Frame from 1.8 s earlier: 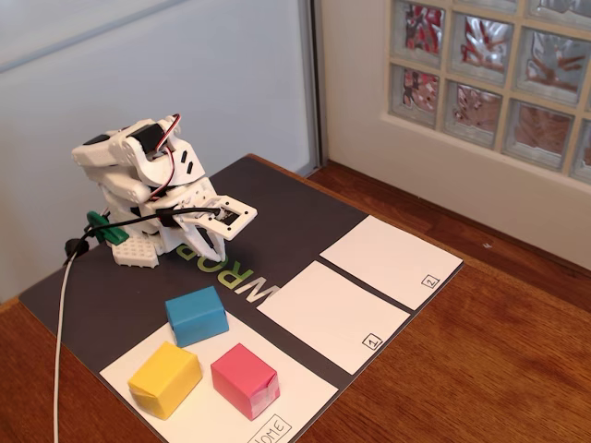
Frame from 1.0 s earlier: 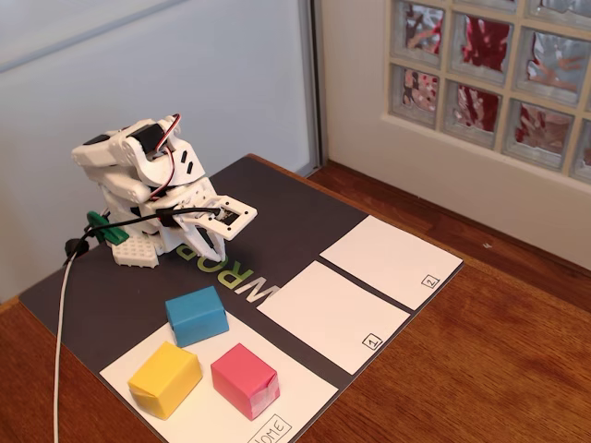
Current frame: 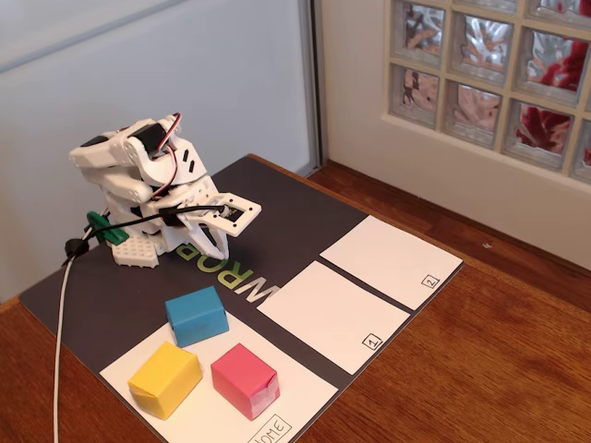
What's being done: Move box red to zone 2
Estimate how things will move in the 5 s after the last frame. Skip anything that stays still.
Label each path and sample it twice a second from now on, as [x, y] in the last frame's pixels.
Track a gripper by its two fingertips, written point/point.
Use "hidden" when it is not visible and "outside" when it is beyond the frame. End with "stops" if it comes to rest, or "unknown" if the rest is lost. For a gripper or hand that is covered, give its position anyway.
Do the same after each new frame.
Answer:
gripper: [231, 253]/[231, 253] [253, 238]/[253, 238] [276, 218]/[275, 218] [253, 253]/[253, 253] [248, 308]/[248, 308] [262, 343]/[260, 346] [274, 343]/[235, 377] [272, 333]/[225, 368] [274, 343]/[231, 377] [277, 359]/[233, 395] [279, 364]/[244, 393]

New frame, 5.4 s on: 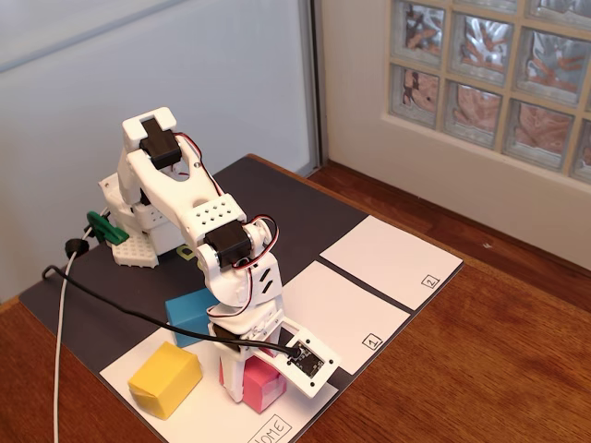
red box: [252, 377] [238, 340] [264, 282] [284, 226] [289, 187] [308, 198] [321, 212] [335, 224] [353, 226] [364, 229] [367, 230]
gripper: [279, 365]/[257, 383] [266, 322]/[245, 342] [286, 268]/[273, 289] [315, 216]/[309, 234] [308, 185]/[307, 202] [332, 192]/[325, 209] [349, 209]/[338, 225] [361, 217]/[351, 233] [377, 219]/[367, 235] [389, 221]/[380, 238] [389, 222]/[380, 239]

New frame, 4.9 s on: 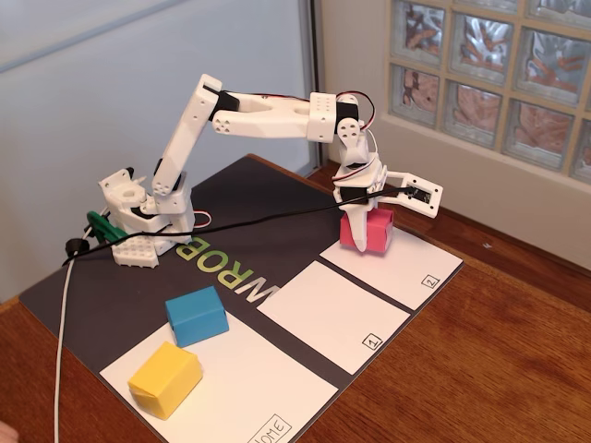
red box: [367, 230] [367, 233] [367, 236] [367, 239] stops
gripper: [390, 222]/[381, 238] [389, 225]/[379, 241] [390, 229]/[380, 246] [392, 227]/[377, 252] [391, 222]/[375, 249] [373, 182]/[361, 202] [311, 163]/[310, 165] [273, 175]/[273, 175] [224, 213]/[224, 213] [221, 234]/[221, 234] [231, 240]/[231, 240]

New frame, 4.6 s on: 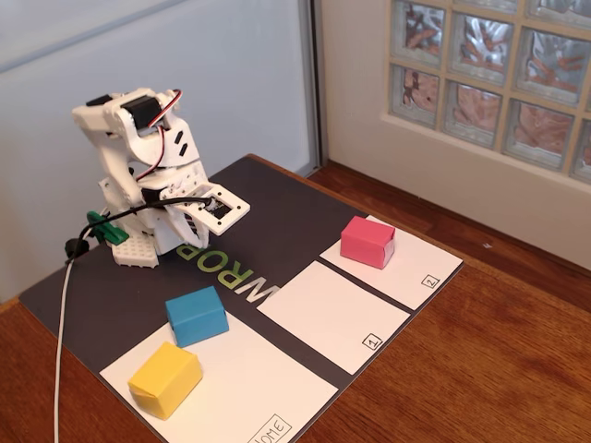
red box: [368, 242] [368, 242] [368, 242] [368, 242] [368, 242] [368, 242] [368, 242] [368, 242] [368, 242] [363, 243] [356, 245]
gripper: [221, 237]/[221, 237] [232, 243]/[232, 243] [228, 264]/[228, 264] stops

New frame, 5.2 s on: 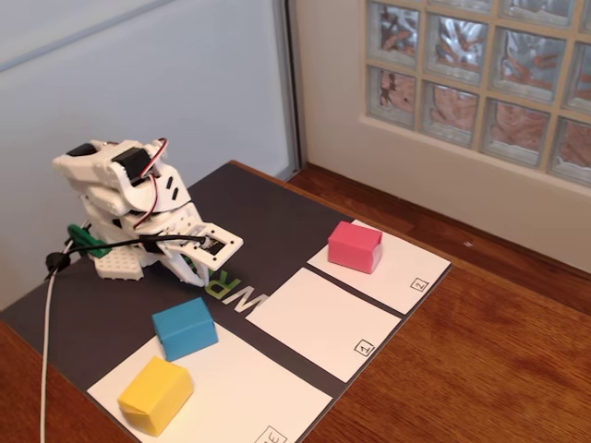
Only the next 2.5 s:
red box: [355, 246] [381, 247] [395, 244] [408, 241] [424, 243] [434, 245]

